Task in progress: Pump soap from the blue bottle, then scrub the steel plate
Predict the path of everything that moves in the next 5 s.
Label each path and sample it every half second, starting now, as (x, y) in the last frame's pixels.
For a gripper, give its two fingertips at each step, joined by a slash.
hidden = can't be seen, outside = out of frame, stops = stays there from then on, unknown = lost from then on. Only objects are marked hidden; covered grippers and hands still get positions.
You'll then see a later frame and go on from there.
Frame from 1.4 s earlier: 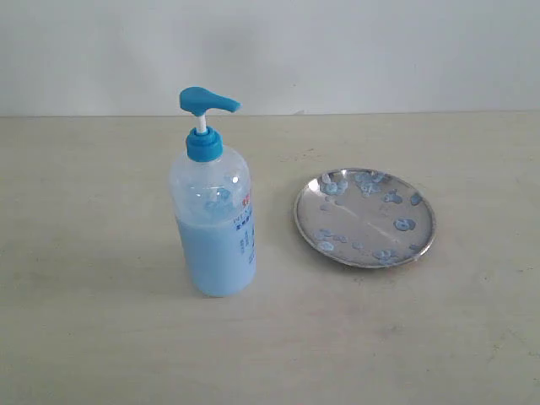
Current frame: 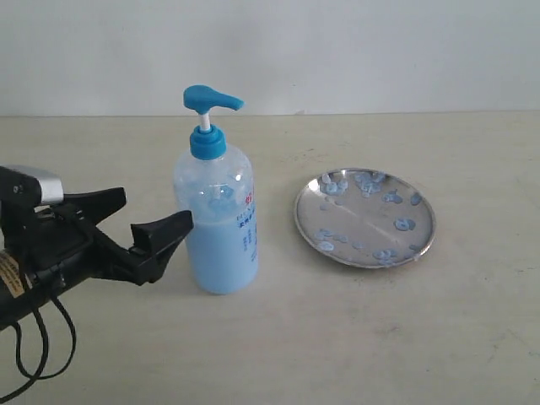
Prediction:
blue soap pump bottle: (218, 206) (218, 202) (218, 199) (220, 195) (231, 190) (242, 185) (251, 178) (256, 164) (258, 156) stops
robot's left gripper: (127, 196)/(189, 219) (170, 191)/(222, 230) (204, 180)/(251, 218) (218, 181)/(257, 206) (218, 180)/(255, 204) (246, 187)/(275, 228) (255, 162)/(281, 205) (258, 157)/(283, 202) (261, 145)/(287, 187) stops
robot's right gripper: outside outside outside outside outside outside outside (495, 94)/(498, 94) (275, 1)/(275, 1) (286, 41)/(286, 41) (280, 60)/(280, 60)

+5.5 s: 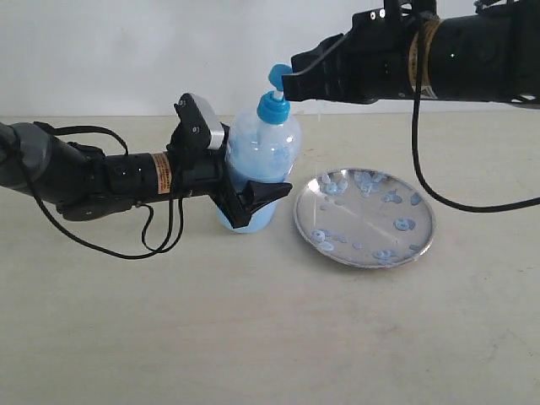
blue soap pump bottle: (260, 159) (259, 157) (256, 155) (253, 154) (252, 154) (241, 152) stops
robot's left gripper: (264, 145)/(289, 188) (248, 140)/(282, 167) (255, 145)/(288, 171) (251, 159)/(290, 192) (251, 120)/(289, 163) (190, 66)/(238, 96) outside outside outside stops
robot's right gripper: (294, 93)/(294, 93) outside outside (519, 190)/(519, 190) (526, 192)/(526, 192) (527, 192)/(527, 192) (533, 120)/(533, 120) (353, 165)/(353, 165) (408, 232)/(408, 232) (363, 187)/(363, 187) (358, 186)/(358, 186)

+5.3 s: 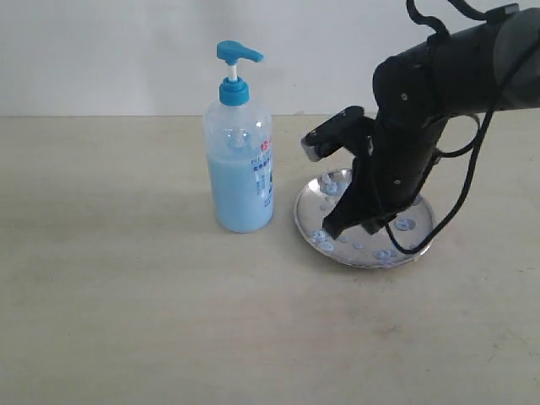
robot's right gripper: (368, 224)/(368, 224) (386, 211)/(386, 211) (398, 220)/(398, 220) (363, 202)/(363, 202) (358, 202)/(358, 202) (400, 202)/(400, 202) (525, 55)/(525, 55) outside outside outside outside

